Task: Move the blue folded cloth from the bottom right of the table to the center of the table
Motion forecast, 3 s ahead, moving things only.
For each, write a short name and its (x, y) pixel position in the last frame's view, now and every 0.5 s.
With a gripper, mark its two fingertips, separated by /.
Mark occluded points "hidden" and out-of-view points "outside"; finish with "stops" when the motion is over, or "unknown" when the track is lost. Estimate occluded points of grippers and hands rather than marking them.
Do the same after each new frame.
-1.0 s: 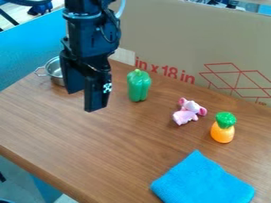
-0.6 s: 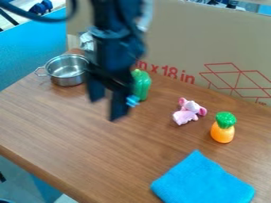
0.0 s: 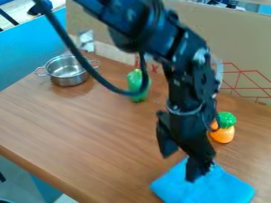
blue folded cloth: (203, 189) (203, 189) (203, 189) (155, 163) (109, 144) (98, 139) (99, 141)
black robot gripper: (170, 155)/(196, 179) (184, 170)/(212, 191) (197, 184)/(229, 201) (150, 153)/(175, 174) (101, 125)/(120, 144) (83, 119)/(101, 135) (88, 105)/(105, 120)

